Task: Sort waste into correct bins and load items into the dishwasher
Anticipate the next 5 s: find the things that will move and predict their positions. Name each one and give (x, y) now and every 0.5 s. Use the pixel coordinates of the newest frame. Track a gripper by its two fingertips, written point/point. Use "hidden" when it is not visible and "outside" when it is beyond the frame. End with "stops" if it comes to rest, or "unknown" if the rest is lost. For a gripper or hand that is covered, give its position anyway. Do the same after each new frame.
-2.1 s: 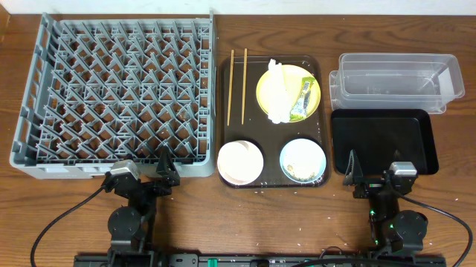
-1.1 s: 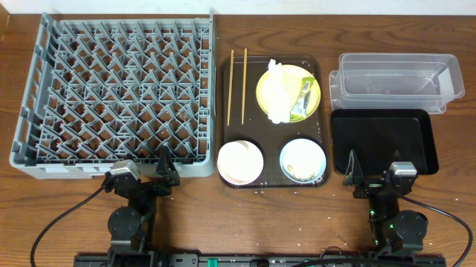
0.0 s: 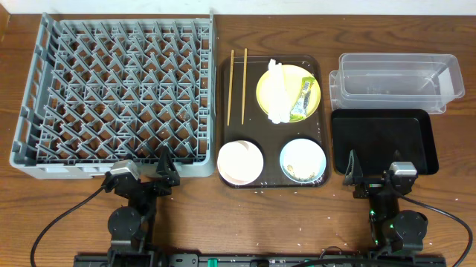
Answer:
crumpled white napkin: (278, 92) (278, 92) (278, 92) (278, 92) (278, 92) (278, 92) (278, 92) (278, 92) (293, 88) (329, 79) (366, 69)
robot's left gripper: (132, 155)/(165, 148) (132, 155)/(165, 148) (132, 155)/(165, 148) (132, 155)/(165, 148) (132, 155)/(165, 148) (137, 147)/(171, 145) (121, 126)/(161, 122) (143, 104)/(180, 96) (162, 113)/(196, 107) (174, 125)/(205, 119) (174, 125)/(205, 120)
robot's right gripper: (353, 151)/(393, 152) (353, 151)/(393, 152) (353, 151)/(393, 152) (353, 151)/(393, 152) (353, 151)/(393, 152) (347, 150)/(386, 147) (354, 131)/(397, 121) (325, 86)/(358, 85) (274, 92)/(289, 89) (276, 96)/(276, 96) (333, 55)/(333, 55)

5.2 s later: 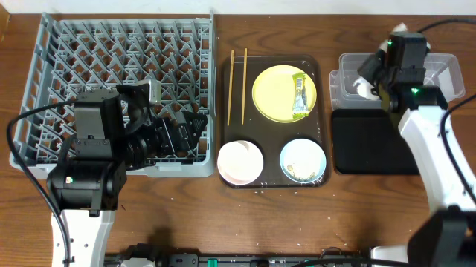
crumpled white napkin: (381, 65) (374, 89) stops
green snack wrapper: (300, 96) (300, 96) (300, 96) (332, 89) (364, 82) (366, 78) stops
white cup: (238, 158) (238, 158) (238, 158) (238, 158) (238, 158) (238, 158) (238, 158) (239, 158) (241, 158) (266, 113) (264, 108)
robot's left gripper: (174, 125)/(205, 120) (174, 125)/(205, 120) (174, 125)/(205, 120) (174, 126)/(205, 120) (174, 127)/(205, 121) (174, 128)/(205, 122) (173, 126)/(204, 121) (127, 138)/(165, 126) (122, 140)/(161, 126) (162, 113)/(196, 111) (213, 115)/(228, 117)
robot's right gripper: (375, 64)/(375, 64) (362, 53)/(375, 65) (286, 90)/(311, 90) (297, 98)/(297, 98) (373, 63)/(373, 63) (368, 55)/(382, 74) (303, 93)/(328, 96) (248, 148)/(265, 139) (250, 150)/(251, 150) (278, 105)/(278, 105) (275, 107)/(275, 107)

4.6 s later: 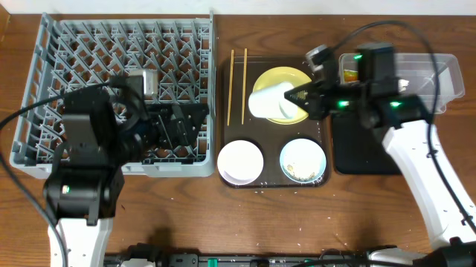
white cup: (272, 102) (262, 110) (251, 118) (242, 118) (241, 114) (195, 118) (132, 124) hidden (124, 148) (124, 148) hidden
robot's left gripper: (175, 108)/(206, 107) (217, 118)/(230, 120) (235, 128)/(242, 133) (232, 123)/(241, 128) (232, 122)/(240, 127) (196, 130)/(212, 126) (114, 151)/(133, 135) (109, 152)/(127, 136) (113, 159)/(142, 134) (126, 132)/(155, 113) (157, 131)/(193, 136)
robot's right gripper: (286, 95)/(286, 95) (267, 111)/(267, 111) (247, 108)/(247, 108) (242, 103)/(242, 103) (239, 103)/(239, 103) (278, 88)/(287, 86) (302, 109)/(319, 109) (304, 109)/(322, 109) (305, 110)/(323, 110) (300, 115)/(317, 114) (266, 125)/(280, 121)

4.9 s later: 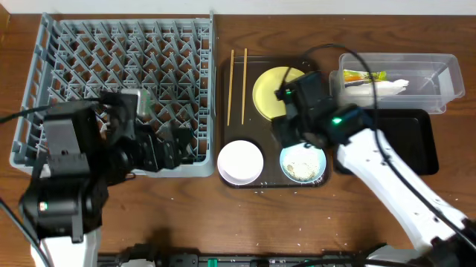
light blue bowl: (303, 160) (303, 160) (303, 160) (306, 158) (307, 157) (323, 147) (353, 130) (362, 122) (366, 122) (373, 131) (375, 127)
rice and food scraps: (302, 163) (302, 163) (302, 163) (306, 161) (306, 160) (325, 151) (358, 139) (371, 142) (374, 148) (374, 153) (374, 152)
robot's right gripper: (272, 130)/(289, 125) (258, 119)/(274, 115) (276, 153)/(288, 151) (286, 161)/(288, 160) (289, 160)/(289, 160) (299, 138)/(299, 138) (355, 114)/(355, 114) (359, 108)/(359, 108) (363, 110)/(363, 110) (373, 121)/(373, 121) (378, 120)/(378, 120)

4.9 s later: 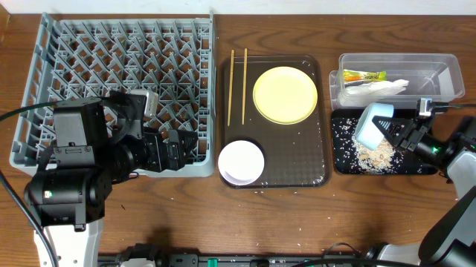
light blue bowl: (373, 126) (381, 131) (380, 127) (379, 137) (374, 127) (369, 123) (370, 126) (366, 122) (366, 123) (355, 130) (314, 136)
robot's right gripper: (375, 119)/(375, 119) (380, 123)/(380, 123) (381, 120)/(381, 120) (380, 124)/(380, 124) (375, 120)/(375, 120) (368, 119)/(368, 119) (369, 119)/(369, 119) (365, 114)/(365, 114) (364, 114)/(364, 114) (354, 119)/(354, 119) (286, 146)/(286, 146)

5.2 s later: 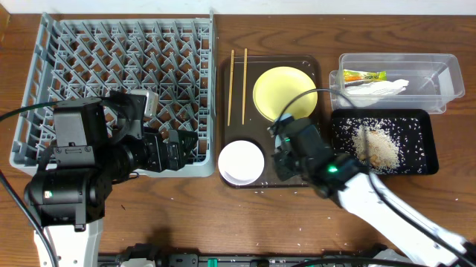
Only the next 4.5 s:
robot's left gripper: (160, 133)/(195, 137) (160, 134)/(195, 137) (169, 118)/(205, 124) (217, 97)/(254, 107) (240, 73)/(257, 78) (240, 82)/(254, 86) (240, 82)/(252, 85) (255, 84)/(267, 87) (239, 84)/(247, 85) (241, 86)/(242, 86)
robot's right gripper: (277, 151)/(277, 151) (275, 161)/(294, 152) (328, 123)/(351, 126) (359, 122)/(388, 140) stops

